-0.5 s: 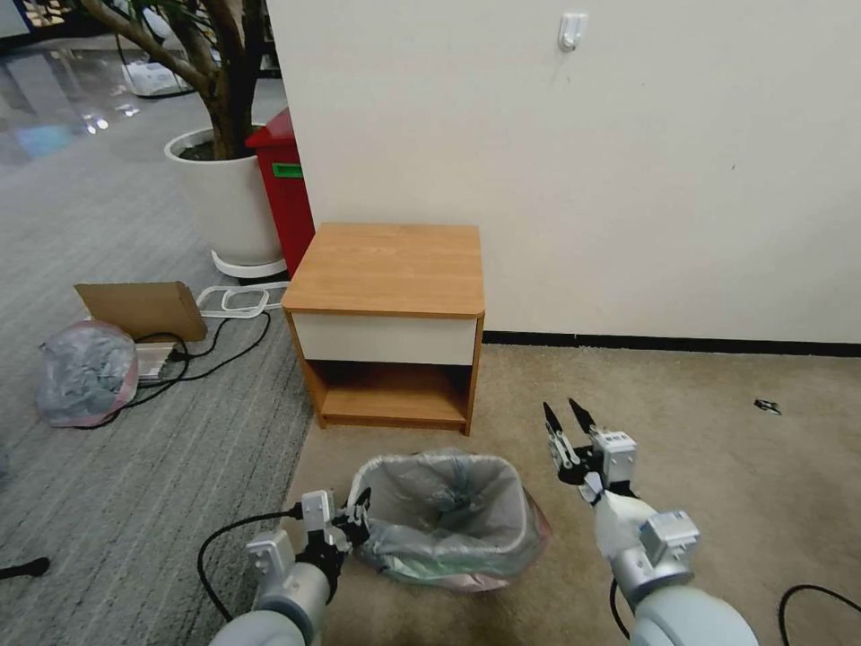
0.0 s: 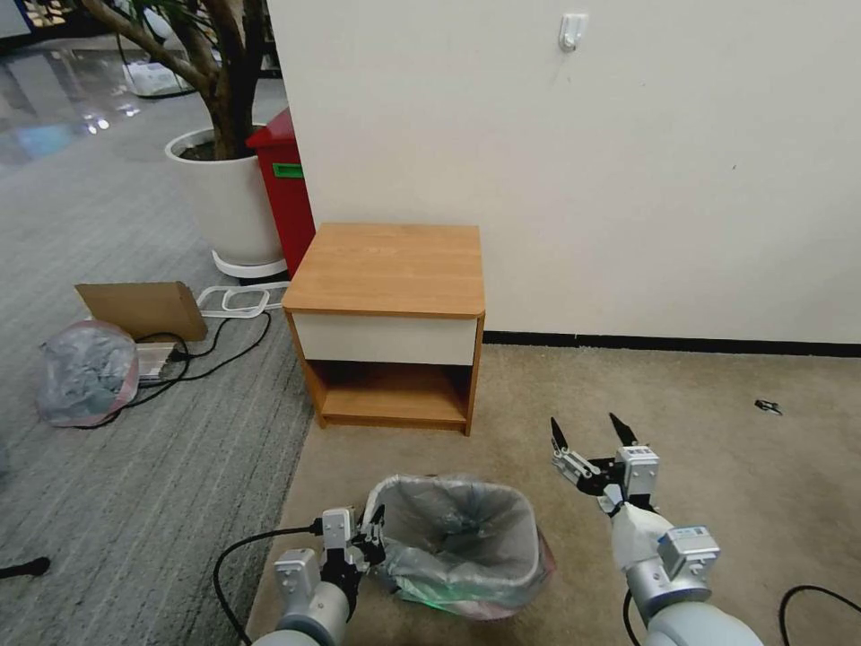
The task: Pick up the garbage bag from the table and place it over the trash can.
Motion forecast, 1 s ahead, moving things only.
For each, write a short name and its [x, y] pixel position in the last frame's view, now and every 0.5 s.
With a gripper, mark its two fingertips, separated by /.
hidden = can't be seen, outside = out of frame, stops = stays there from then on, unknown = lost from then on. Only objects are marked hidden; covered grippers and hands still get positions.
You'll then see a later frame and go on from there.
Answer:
robot's left gripper: [378, 506]/[384, 505] [349, 507]/[388, 503] [260, 448]/[332, 454]
robot's right gripper: [612, 417]/[554, 422] [628, 426]/[563, 428] [672, 448]/[604, 442]

